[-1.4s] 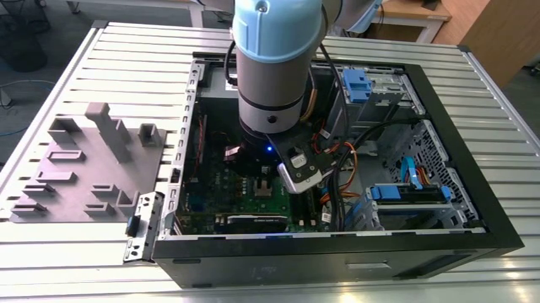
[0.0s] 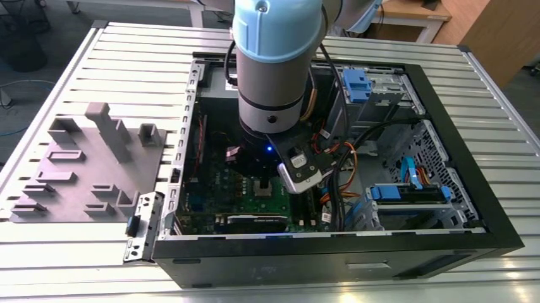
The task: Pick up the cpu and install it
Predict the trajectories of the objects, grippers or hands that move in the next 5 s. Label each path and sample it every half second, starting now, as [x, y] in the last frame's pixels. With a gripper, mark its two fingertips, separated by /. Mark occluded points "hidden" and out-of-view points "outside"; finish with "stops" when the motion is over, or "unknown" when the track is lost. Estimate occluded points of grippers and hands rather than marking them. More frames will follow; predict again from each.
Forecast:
gripper: [269, 187]/[268, 187] [269, 187]/[268, 187] [269, 187]/[268, 187] [269, 187]/[268, 187] [269, 185]/[268, 185] [269, 185]/[269, 185] [276, 185]/[275, 185] [281, 185]/[281, 185] [285, 185]/[284, 185] stops

